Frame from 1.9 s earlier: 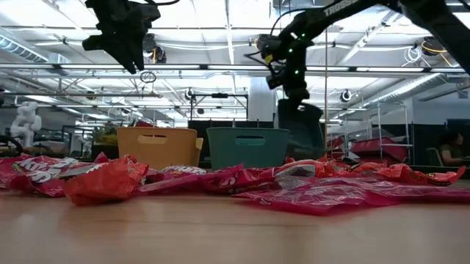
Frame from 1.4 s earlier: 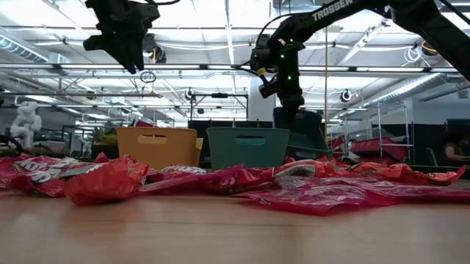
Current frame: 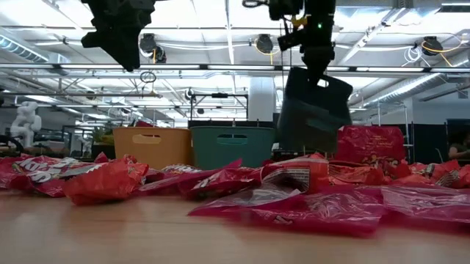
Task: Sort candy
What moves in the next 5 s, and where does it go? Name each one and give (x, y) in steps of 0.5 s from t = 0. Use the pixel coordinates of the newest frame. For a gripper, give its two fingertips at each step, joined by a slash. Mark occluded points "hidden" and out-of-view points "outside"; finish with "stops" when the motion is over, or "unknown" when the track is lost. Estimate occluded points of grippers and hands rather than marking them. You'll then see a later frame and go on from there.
dark gray basket: (314, 111) (352, 125) (372, 136) (332, 139) (323, 149) stops
robot's left gripper: (131, 71)/(138, 68) (131, 71)/(137, 67) (132, 71)/(137, 67) (132, 71)/(137, 67) (144, 66)/(150, 62) (153, 62)/(160, 56) (153, 62)/(159, 56) (160, 74)/(166, 69) (161, 90)/(167, 86) stops
robot's right gripper: (313, 89)/(313, 89) (355, 105)/(355, 105) (346, 113)/(346, 113) (318, 132)/(318, 132) (311, 150)/(311, 150) (307, 143)/(305, 142) (304, 111)/(303, 112) (261, 88)/(261, 91) (236, 119)/(237, 119) (239, 141)/(239, 141) (247, 147)/(247, 147)

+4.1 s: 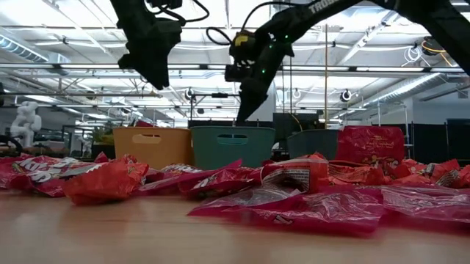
teal basket: (232, 148) (232, 148) (240, 149) stops
robot's right gripper: (236, 124)/(237, 125) (240, 145)/(240, 145) (251, 148)/(251, 148) (251, 148)/(251, 148) (253, 148)/(253, 148) (254, 142)/(253, 142) (283, 118)/(283, 119) (305, 118)/(304, 121) (318, 122)/(317, 124) (313, 127)/(311, 128) (311, 136)/(309, 137)

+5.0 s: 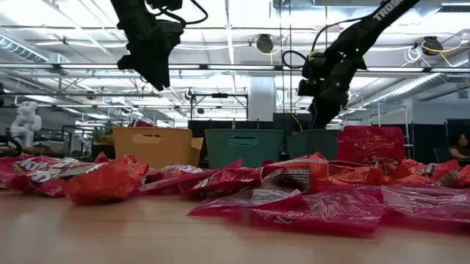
robot's left gripper: (161, 90)/(167, 87) (161, 90)/(167, 87) (161, 90)/(167, 87) (161, 90)/(167, 87) (161, 90)/(167, 86) (160, 91)/(166, 87) (165, 87)/(171, 84) (164, 87)/(171, 84) (162, 88)/(173, 83) (162, 88)/(173, 82) (120, 93)/(133, 91)
robot's right gripper: (311, 136)/(309, 137) (311, 149)/(310, 149) (309, 149)/(309, 149) (309, 149)/(309, 148) (311, 148)/(310, 148) (323, 115)/(322, 117) (362, 71)/(363, 72) (383, 66)/(384, 68) (366, 50)/(368, 55) (362, 45)/(366, 53) (363, 46)/(367, 54)

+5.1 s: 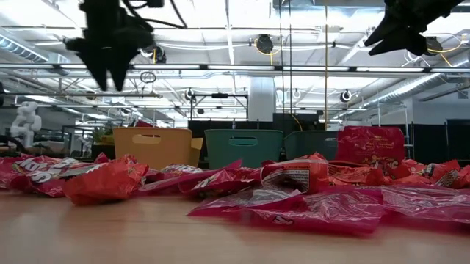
small red candy packet: (16, 160) (16, 160) (16, 160) (15, 160) (9, 147) (18, 90) (96, 53) (154, 74) hidden hidden hidden
robot's left gripper: (103, 90)/(118, 91) (51, 97)/(78, 95) outside/(28, 146) outside/(6, 186) outside (38, 85)/(39, 85) (105, 48)/(105, 48) (163, 71)/(163, 71) (169, 97)/(176, 95) (141, 77)/(149, 73) (113, 66)/(122, 62)
robot's right gripper: (363, 47)/(367, 55) (363, 47)/(367, 55) (364, 48)/(369, 56) (367, 51)/(371, 59) (367, 51)/(372, 59) (370, 54)/(375, 62) stops

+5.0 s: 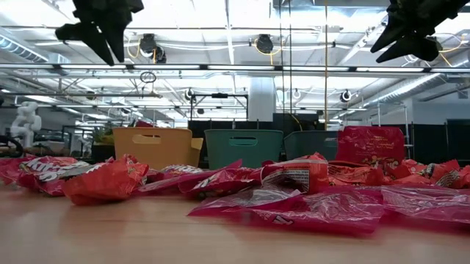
small red candy packet: (60, 163) (60, 163) (60, 163) (60, 163) (60, 163) (60, 163) (60, 165) (72, 146) (92, 113) (112, 80) hidden
red Skittles bag: (46, 175) (46, 175) (46, 175) (46, 175) (46, 175) (46, 175) (46, 175) (43, 175) (36, 175) (30, 175) (28, 175)
robot's left gripper: (113, 66)/(122, 62) (111, 63)/(120, 59) (98, 66)/(117, 61) (90, 82)/(110, 74) (83, 129)/(113, 118) (64, 167)/(97, 165) (62, 180)/(86, 180) (39, 161)/(40, 161) (35, 105)/(35, 105) (92, 62)/(92, 62) (156, 73)/(156, 73)

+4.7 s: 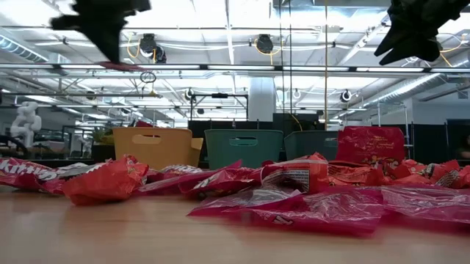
robot's left gripper: (120, 66)/(120, 66) (157, 78)/(159, 77) (154, 91)/(165, 90) (150, 93)/(160, 89) (151, 83)/(159, 79) (153, 74)/(156, 69) (132, 70)/(130, 61) (117, 76)/(112, 67) (118, 73)/(110, 64) (117, 74)/(108, 64) (112, 74)/(101, 63)
robot's right gripper: (373, 57)/(378, 65) (376, 59)/(381, 67) (375, 58)/(380, 66) (366, 50)/(370, 58) (367, 50)/(372, 61) (366, 43)/(370, 57) (378, 54)/(385, 70) (393, 79)/(402, 91) (437, 82)/(454, 93) (458, 135)/outside (453, 191)/outside

